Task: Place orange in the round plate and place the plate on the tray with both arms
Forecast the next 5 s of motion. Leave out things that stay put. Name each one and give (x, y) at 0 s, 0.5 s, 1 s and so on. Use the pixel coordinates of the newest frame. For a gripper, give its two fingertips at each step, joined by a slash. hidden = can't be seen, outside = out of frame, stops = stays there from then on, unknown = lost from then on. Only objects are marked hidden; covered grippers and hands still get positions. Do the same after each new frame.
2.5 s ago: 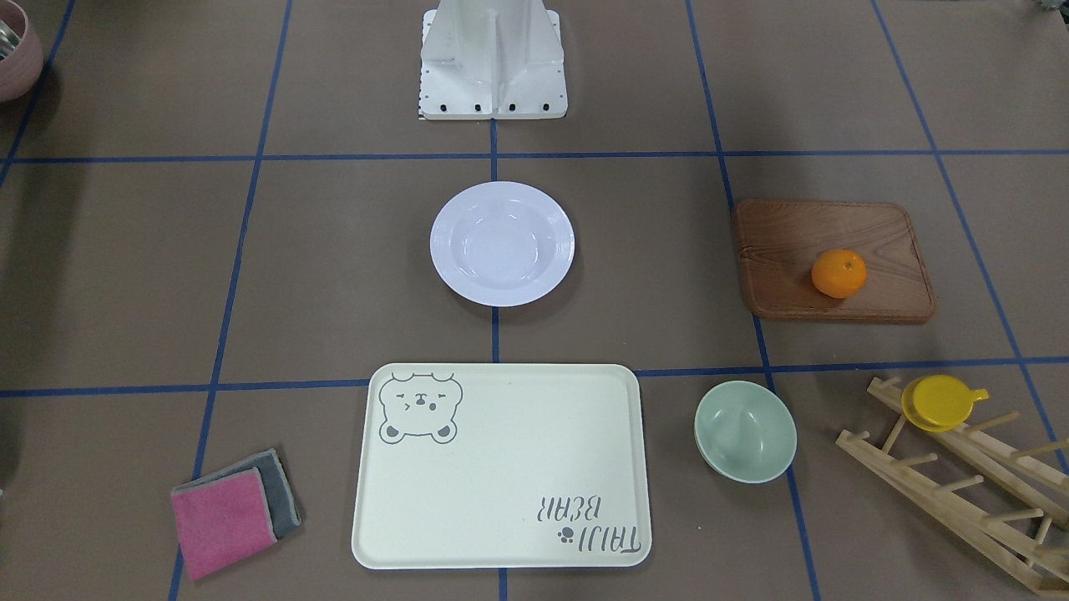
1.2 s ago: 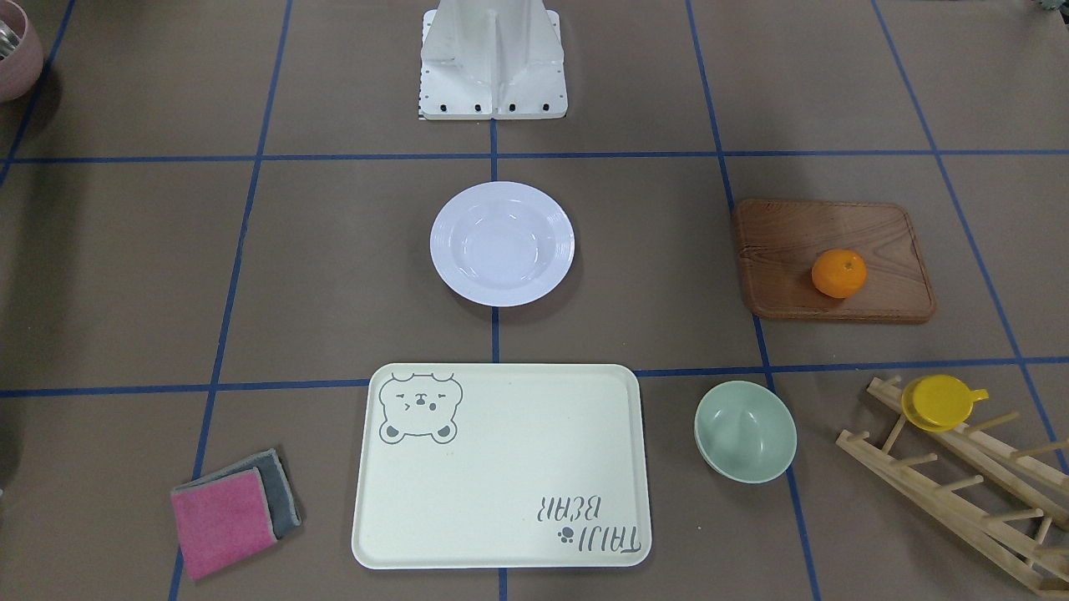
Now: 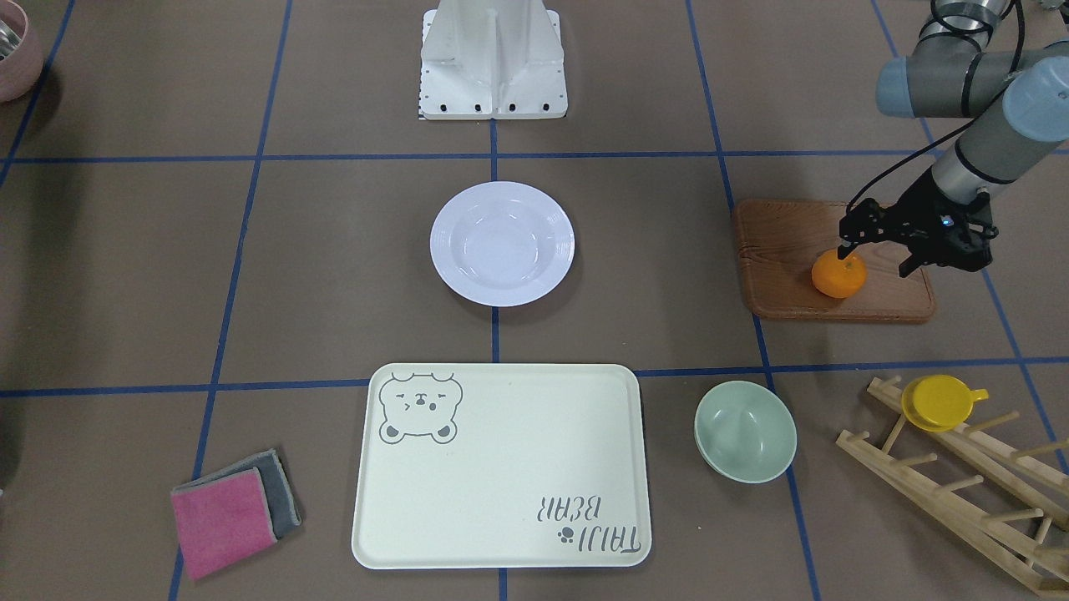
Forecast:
orange: (839, 274) (839, 274) (830, 274) (807, 274) (742, 269) (642, 258) (591, 252) (540, 246) (504, 242) stops
robot's left gripper: (901, 274)/(844, 257) (870, 283)/(814, 269) (860, 288)/(805, 274) (841, 284)/(796, 271) (777, 288)/(728, 279) (642, 263)/(593, 258) (536, 254)/(489, 253) (519, 249)/(474, 248) (531, 248)/(475, 247) (573, 240)/(512, 234) (781, 252)/(711, 236)
robot's right gripper: outside outside outside outside outside outside outside outside outside outside (33, 261)/outside

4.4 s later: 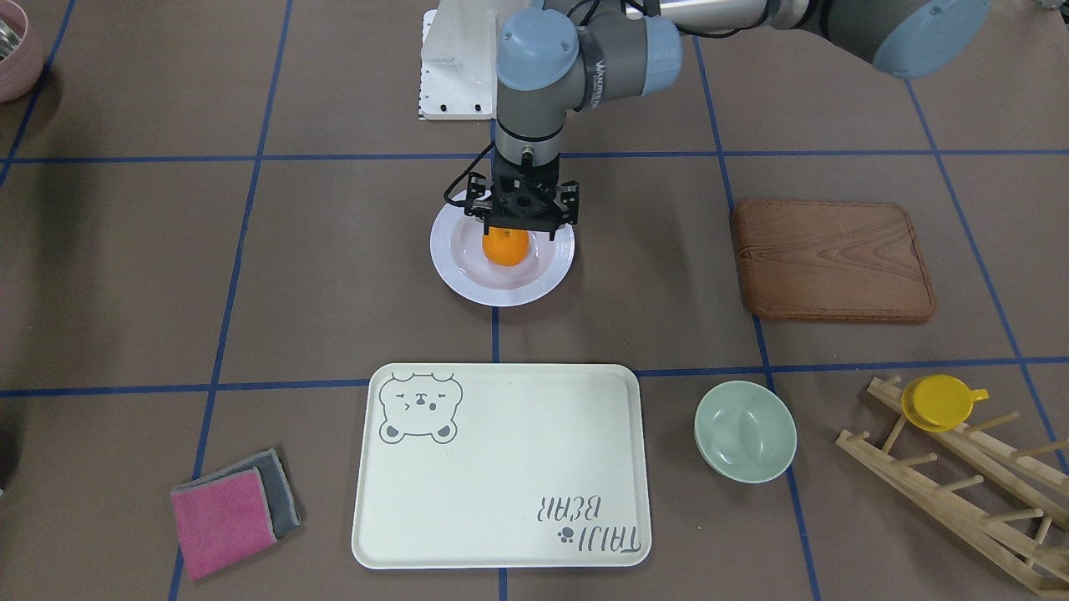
orange: (504, 242) (504, 242) (504, 242) (504, 242) (504, 242) (505, 242) (506, 243) (507, 243) (510, 249) (516, 267) (521, 284)
robot's left gripper: (550, 240)/(491, 235) (737, 248)/(669, 234) (957, 262)/(878, 240) outside/(1046, 219) outside outside outside stops
robot's right gripper: outside (5, 258)/outside (167, 257)/(112, 273) (326, 212)/(277, 223) (413, 171)/(373, 182) (457, 175)/(426, 179) (466, 200)/(435, 200) (468, 233)/(441, 231) (471, 247)/(448, 244) (470, 247)/(464, 246) (457, 257)/(454, 258)

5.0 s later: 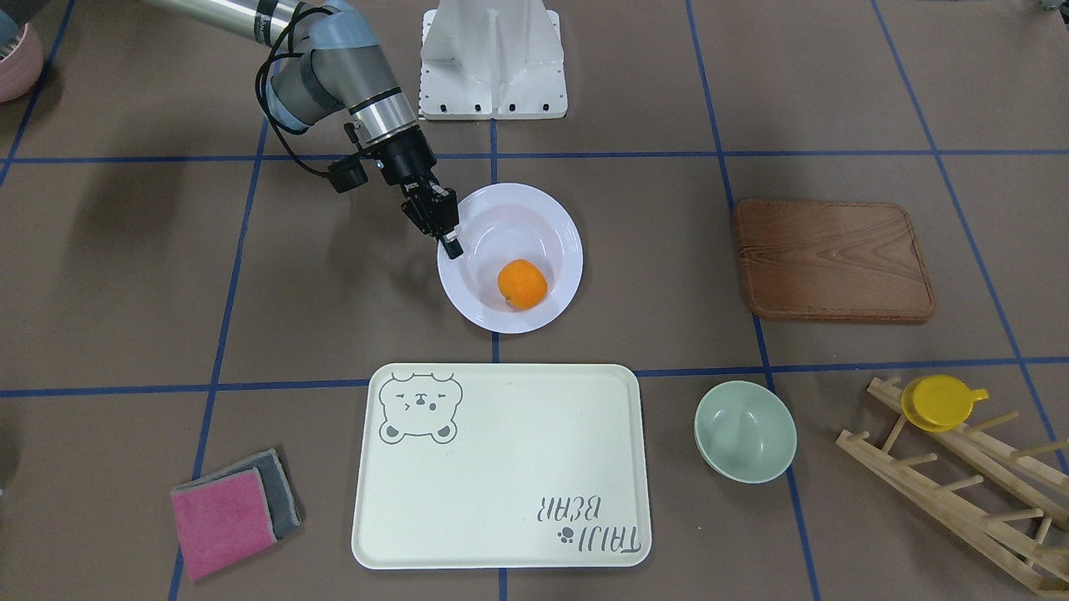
orange: (521, 284) (524, 290) (527, 350) (529, 415) (529, 434) (528, 451) (525, 458) stops
white round plate: (509, 257) (506, 266) (510, 324) (514, 387) (512, 410) (509, 431) (508, 442) stops
robot's right gripper: (458, 256)/(455, 256) (448, 260)/(446, 261) (447, 270)/(446, 271) (451, 363)/(450, 364) (442, 427)/(441, 426) (462, 404)/(451, 402) (458, 367)/(409, 364) (354, 356)/(285, 355) (167, 358)/(87, 373) outside outside

